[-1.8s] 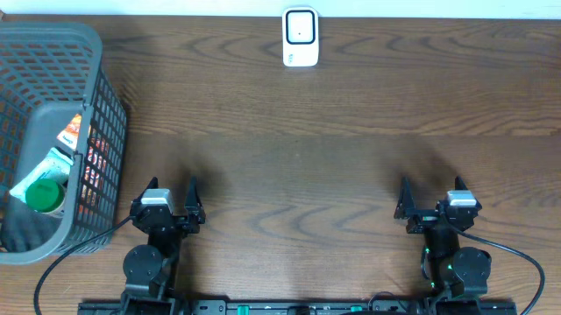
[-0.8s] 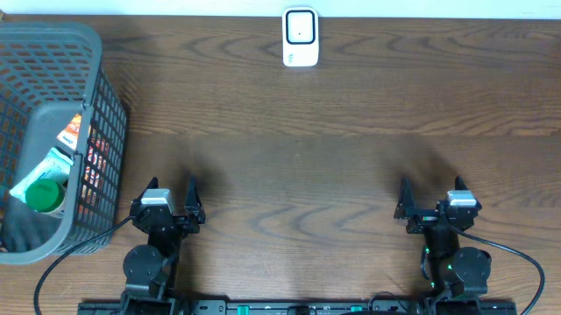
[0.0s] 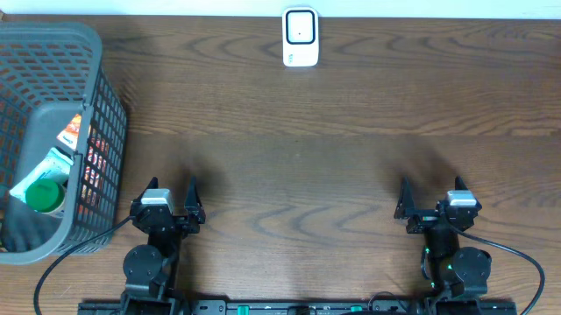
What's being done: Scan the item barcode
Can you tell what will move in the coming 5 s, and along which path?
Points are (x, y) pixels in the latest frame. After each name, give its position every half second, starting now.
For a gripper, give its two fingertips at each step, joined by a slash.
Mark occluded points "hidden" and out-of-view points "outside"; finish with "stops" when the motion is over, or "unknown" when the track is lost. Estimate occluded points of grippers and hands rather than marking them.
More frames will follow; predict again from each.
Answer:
robot's left gripper: (158, 179)/(192, 179) (177, 181)/(210, 185) (190, 176)/(222, 181) (193, 149)/(227, 153) (87, 108)/(137, 94) outside outside/(22, 149) (33, 215)/(58, 176) (42, 221)/(65, 183) (50, 218)/(65, 193) outside

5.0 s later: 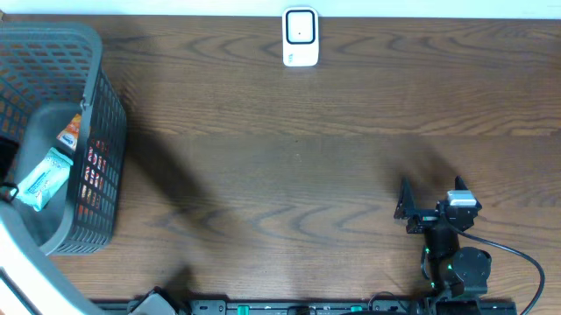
small jar with green lid: hidden (226, 94) (243, 118) (266, 151) (273, 157) stops
robot's left gripper: outside (119, 98)/(147, 81) (248, 134)/(278, 130) (250, 155)/(278, 152) (253, 165)/(292, 162) (234, 94)/(283, 92) (9, 129)/(50, 84) outside/(3, 123) (34, 185)/(27, 145) (50, 192)/(42, 157) (54, 187)/(50, 170)

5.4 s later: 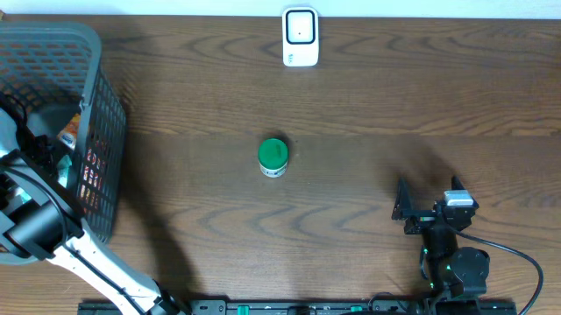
light teal wipes packet: (45, 179) (29, 129) (92, 79) (271, 94) (325, 148) (330, 161) (328, 171) (328, 171) stops
robot's left gripper: (53, 186)/(52, 178) (9, 153)/(7, 142) (89, 66)/(90, 54) (290, 101)/(298, 96) (317, 155)/(325, 152) (325, 164)/(339, 162) (314, 151)/(344, 147) (333, 150)/(335, 149) (327, 167)/(329, 167) (326, 172)/(328, 171) (325, 176)/(327, 175)

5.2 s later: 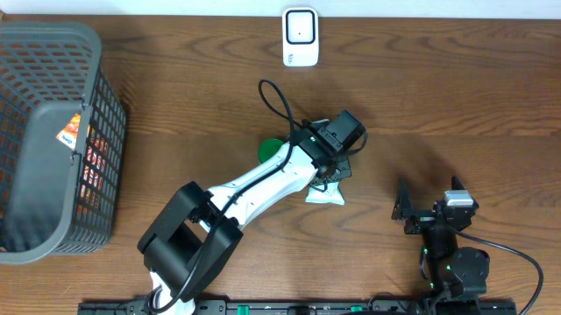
robot's left gripper: (329, 173)/(331, 172) (332, 187)/(334, 187) (334, 175)/(336, 175) (297, 133)/(336, 130) (197, 91)/(251, 78) (72, 88)/(123, 53) outside/(18, 62) outside/(10, 81) (13, 136)/(42, 97) (31, 147)/(60, 111) (27, 150)/(55, 114)

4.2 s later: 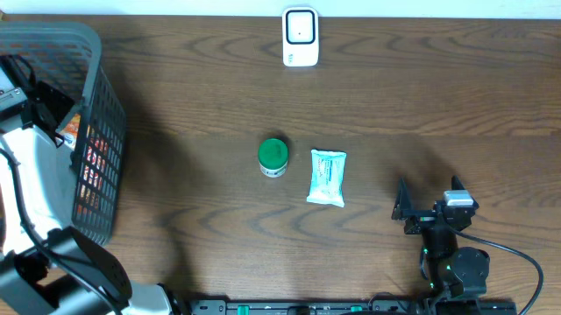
robot's left gripper: (22, 141)/(51, 104) (32, 147)/(60, 111) (22, 151)/(50, 114) (45, 160)/(71, 126) (58, 160)/(83, 128) (52, 150)/(76, 116) (60, 142)/(83, 109) (67, 149)/(90, 117) (72, 149)/(86, 130) (33, 136)/(47, 113) (27, 106)/(45, 81)

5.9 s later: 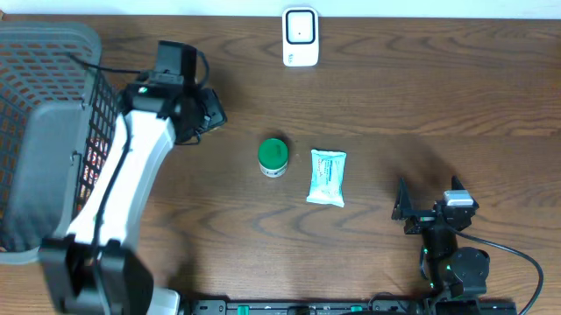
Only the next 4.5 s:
small orange and white pack: (205, 122) (225, 142) (238, 154) stops
robot's left gripper: (197, 126)/(220, 116) (216, 152)/(236, 143) (218, 155)/(255, 141) (231, 135)/(233, 134) (229, 157)/(231, 156) (226, 162)/(229, 161) (101, 95)/(152, 68) outside/(18, 127) (17, 163)/(52, 128) (18, 154)/(58, 127)

